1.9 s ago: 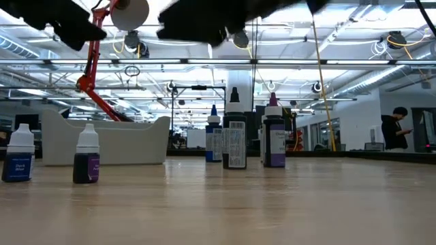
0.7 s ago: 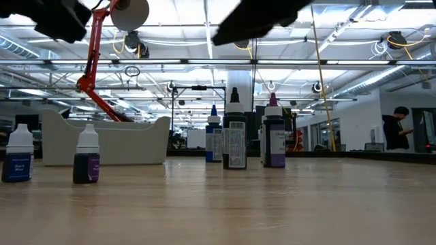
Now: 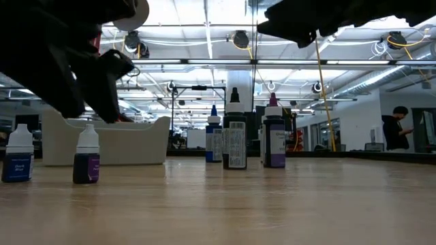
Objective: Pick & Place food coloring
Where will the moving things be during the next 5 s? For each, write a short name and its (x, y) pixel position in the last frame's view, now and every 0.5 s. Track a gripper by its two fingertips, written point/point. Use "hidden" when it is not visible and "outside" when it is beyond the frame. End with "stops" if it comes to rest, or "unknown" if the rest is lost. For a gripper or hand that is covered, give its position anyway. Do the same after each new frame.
small purple food coloring bottle: (87, 154) (87, 154) (87, 154) (87, 154) (87, 154) (87, 154) (90, 154) (93, 154) (99, 111) (106, 47) hidden
robot's left gripper: (115, 119)/(80, 115) (115, 131)/(85, 126) (109, 127)/(77, 118) (112, 126)/(72, 127) (112, 136)/(72, 138) (110, 142)/(70, 145) (96, 144)/(82, 144) (100, 143)/(83, 144) (92, 109)/(85, 109) (100, 49)/(98, 48) (73, 103)/(73, 103)

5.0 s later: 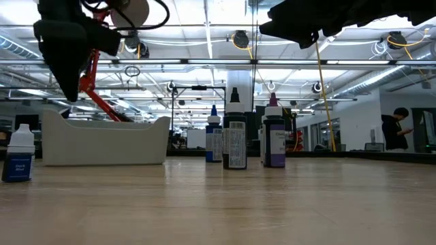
small dark blue food coloring bottle: (19, 154) (19, 154) (19, 154) (19, 154) (19, 154) (19, 154) (27, 154) (65, 87) (72, 80) (69, 101) (69, 118)
robot's left gripper: (73, 103)/(73, 103) (89, 82)/(89, 82) (53, 76)/(25, 62) (46, 128)/(7, 123) (40, 152)/outside (41, 150)/(0, 151) (35, 150)/(13, 151) (54, 106)/(44, 105) (90, 58)/(87, 57) (60, 107)/(57, 106) (62, 112)/(61, 111)

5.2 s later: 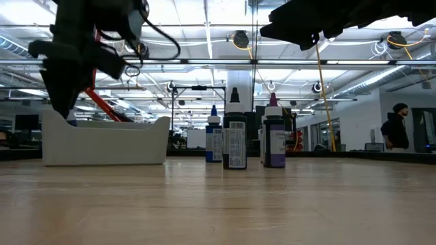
robot's left gripper: (63, 119)/(61, 119) (56, 143)/(54, 143) (58, 144)/(52, 146) (55, 141)/(48, 143) (84, 86)/(80, 80) (12, 53)/outside outside outside outside outside (21, 102)/(9, 101)

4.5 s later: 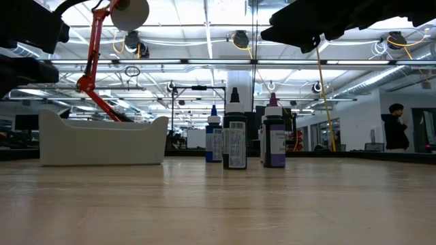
robot's left gripper: outside (21, 102)/(9, 101) (133, 61)/(132, 61) (127, 123)/(125, 123) (123, 147)/(122, 147) (123, 149)/(120, 149) (137, 130)/(133, 129) (113, 81)/(94, 68) outside outside outside
robot's right gripper: (268, 25)/(263, 35) (268, 25)/(263, 35) (270, 32)/(265, 41) (271, 35)/(265, 44) (270, 36)/(265, 44) (270, 36)/(265, 44) (270, 36)/(265, 44) (271, 39)/(266, 46) (272, 37)/(266, 46) (270, 29)/(265, 39) (270, 30)/(265, 40)

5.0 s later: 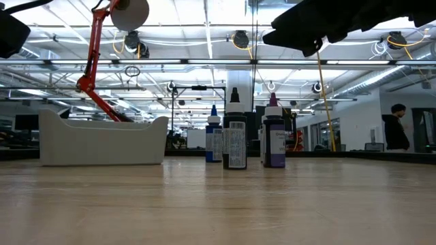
small green food coloring bottle: hidden hidden hidden hidden hidden hidden (18, 73) (81, 78) (108, 110) hidden hidden
robot's left gripper: outside outside outside outside outside outside outside (107, 61)/(107, 60) (107, 116)/(108, 116) (110, 137)/(112, 137) (102, 147)/(103, 147)

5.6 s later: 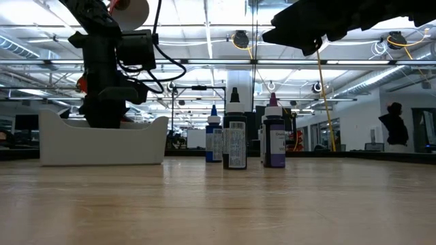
robot's left gripper: (109, 147)/(113, 147) (107, 147)/(111, 145) (119, 115)/(123, 113) (74, 36)/(50, 11) outside outside outside outside outside outside outside

